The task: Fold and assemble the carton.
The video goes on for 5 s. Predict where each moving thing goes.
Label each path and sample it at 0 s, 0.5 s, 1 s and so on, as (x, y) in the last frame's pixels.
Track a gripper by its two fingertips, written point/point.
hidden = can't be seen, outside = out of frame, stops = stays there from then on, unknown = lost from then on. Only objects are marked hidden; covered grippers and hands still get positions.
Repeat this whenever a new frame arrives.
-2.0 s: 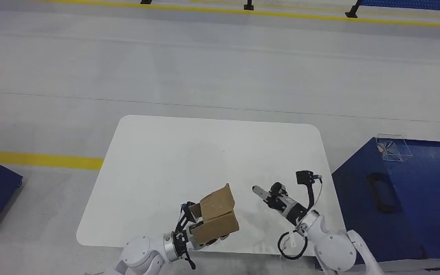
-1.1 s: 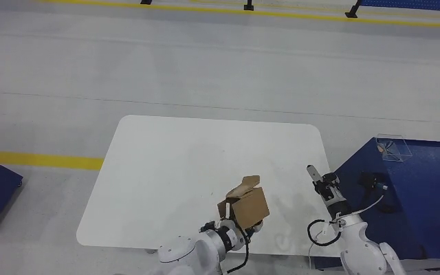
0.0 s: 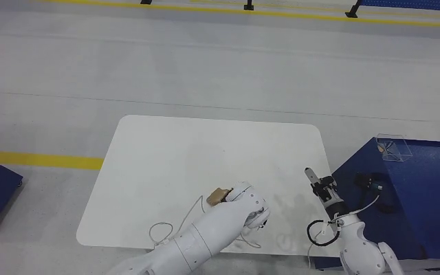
small brown cardboard carton: (229, 204) (229, 204) (229, 204) (229, 204) (229, 203) (230, 202) (232, 199) (232, 199) (231, 198) (232, 197) (224, 194)
robot's left gripper: (249, 220)/(237, 205) (245, 216)/(241, 172) (227, 222)/(228, 181) (201, 236)/(225, 205) (202, 237)/(227, 208) (201, 230)/(227, 201) (205, 224)/(231, 196) (206, 222)/(233, 195) (205, 219)/(230, 191) (208, 213)/(227, 180) (208, 215)/(225, 181)
robot's right gripper: (306, 169)/(323, 179) (301, 165)/(322, 176) (298, 165)/(319, 176) (259, 176)/(294, 174) (238, 187)/(272, 180) (235, 193)/(269, 185) (247, 183)/(281, 180) (246, 190)/(280, 185) (239, 191)/(272, 185) (255, 195)/(288, 192) (239, 187)/(270, 183)

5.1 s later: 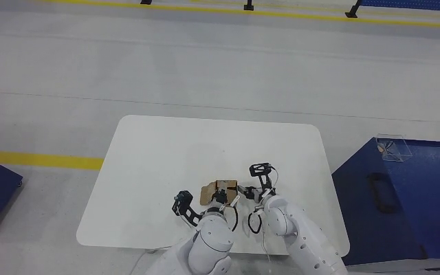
small brown cardboard carton: (222, 193) (222, 193) (222, 193) (221, 194) (219, 194) (222, 193) (228, 193) (232, 193) (233, 193) (237, 194) (238, 194)
robot's left gripper: (208, 215)/(225, 181) (213, 204)/(209, 174) (209, 210)/(195, 182) (209, 207)/(187, 188) (205, 202)/(184, 184) (197, 191)/(174, 178) (208, 190)/(191, 175) (203, 186)/(185, 168) (218, 204)/(218, 178) (226, 211)/(227, 185) (223, 206)/(232, 184)
robot's right gripper: (237, 187)/(269, 182) (247, 174)/(279, 175) (244, 174)/(278, 172) (228, 174)/(263, 167) (221, 179)/(254, 170) (219, 181)/(252, 171) (242, 169)/(276, 167) (250, 177)/(282, 175) (249, 179)/(281, 176) (249, 179)/(281, 176) (248, 175)/(281, 172)

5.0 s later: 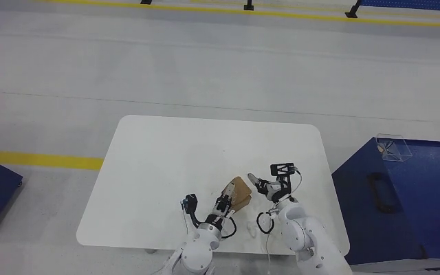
robot's left gripper: (223, 206)/(232, 184) (223, 204)/(233, 187) (225, 201)/(232, 190) (227, 201)/(233, 191) (229, 200)/(235, 191) stops

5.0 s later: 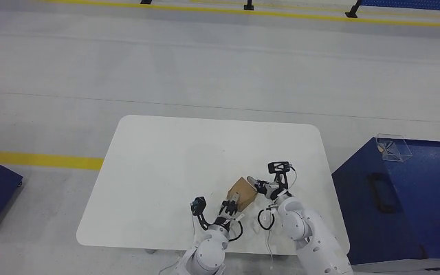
robot's left gripper: (230, 203)/(237, 193) (230, 203)/(237, 193) (230, 203)/(237, 193) (231, 203)/(238, 193) (230, 202)/(237, 192) (230, 202)/(237, 192) (231, 202)/(237, 192) (226, 204)/(237, 186) (220, 199)/(235, 183) (227, 183)/(264, 202) (224, 177)/(257, 195)
robot's right gripper: (247, 178)/(277, 176) (244, 179)/(273, 176) (245, 180)/(274, 177) (244, 173)/(273, 171) (239, 175)/(267, 172) (240, 180)/(269, 175) (241, 178)/(270, 175) (246, 172)/(275, 171) (245, 173)/(274, 171) (254, 171)/(282, 173) (270, 169)/(297, 176)

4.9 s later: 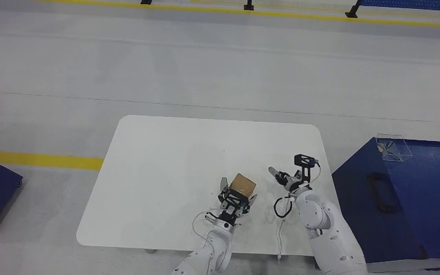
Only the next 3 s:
small brown cardboard carton: (241, 190) (244, 188) (250, 190) (247, 193) (244, 197) stops
robot's left gripper: (224, 177)/(257, 195) (234, 181)/(249, 189) (232, 188)/(247, 186) (212, 196)/(234, 185) (232, 186)/(264, 198) (243, 193)/(244, 193) (246, 191)/(246, 191)

